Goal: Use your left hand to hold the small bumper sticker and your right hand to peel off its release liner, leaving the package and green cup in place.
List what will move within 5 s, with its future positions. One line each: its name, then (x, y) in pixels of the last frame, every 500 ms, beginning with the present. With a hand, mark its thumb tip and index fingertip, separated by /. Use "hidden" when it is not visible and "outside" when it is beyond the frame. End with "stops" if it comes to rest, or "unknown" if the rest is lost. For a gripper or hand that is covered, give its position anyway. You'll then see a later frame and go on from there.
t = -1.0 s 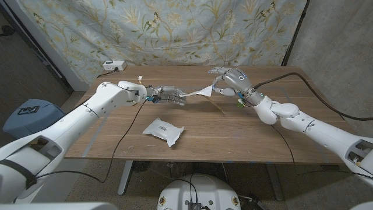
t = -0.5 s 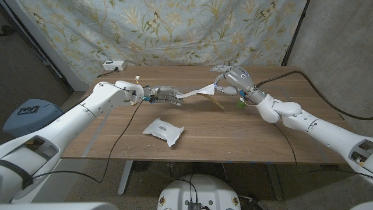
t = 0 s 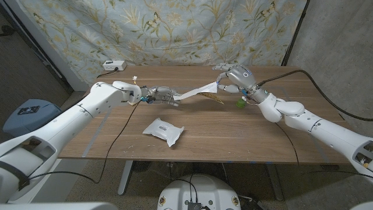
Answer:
yellow and black bumper sticker: (209, 93) (209, 92) (209, 90) (209, 90) (209, 89) (209, 88) (209, 86) (210, 85) (211, 84) (212, 83) (213, 81)
white release liner: (196, 93) (195, 93) (194, 93) (194, 93) (192, 93) (190, 93) (188, 93) (186, 93) (185, 93) (184, 94) (182, 94)
left robot hand: (181, 94)/(180, 99) (179, 95)/(178, 100) (178, 95)/(178, 100) (177, 95)/(177, 100) (176, 95)/(175, 100) (174, 95)/(174, 100) (173, 95)/(172, 100) (171, 95)/(170, 101) (169, 96)/(169, 101) stops
right robot hand: (217, 86)/(217, 82) (219, 85)/(219, 82) (220, 85)/(220, 81) (221, 84)/(221, 80) (223, 83)/(222, 79) (224, 83)/(223, 78) (225, 82)/(223, 78) (225, 81)/(224, 77) (227, 80)/(226, 75) (229, 79)/(227, 74) (231, 77)/(229, 73)

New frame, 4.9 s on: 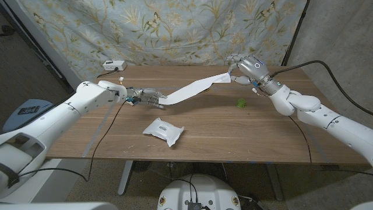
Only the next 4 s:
yellow and black bumper sticker: (213, 82) (214, 80) (215, 80) (216, 78) (218, 77) (218, 76) (218, 74) (220, 74) (228, 75)
white release liner: (182, 94) (181, 94) (180, 95) (180, 95) (178, 96) (176, 96) (174, 97) (173, 98) (173, 107)
left robot hand: (167, 97)/(166, 102) (166, 97)/(165, 103) (165, 97)/(164, 103) (164, 98)/(163, 103) (163, 98)/(162, 104) (160, 99)/(160, 104) (158, 100)/(158, 105) (157, 101)/(155, 105) (156, 101)/(155, 106)
right robot hand: (231, 78)/(229, 73) (232, 76)/(231, 72) (234, 75)/(233, 71) (236, 74)/(236, 70) (238, 73)/(237, 68) (239, 70)/(238, 66) (240, 69)/(240, 64) (242, 68)/(242, 63) (243, 67)/(243, 63)

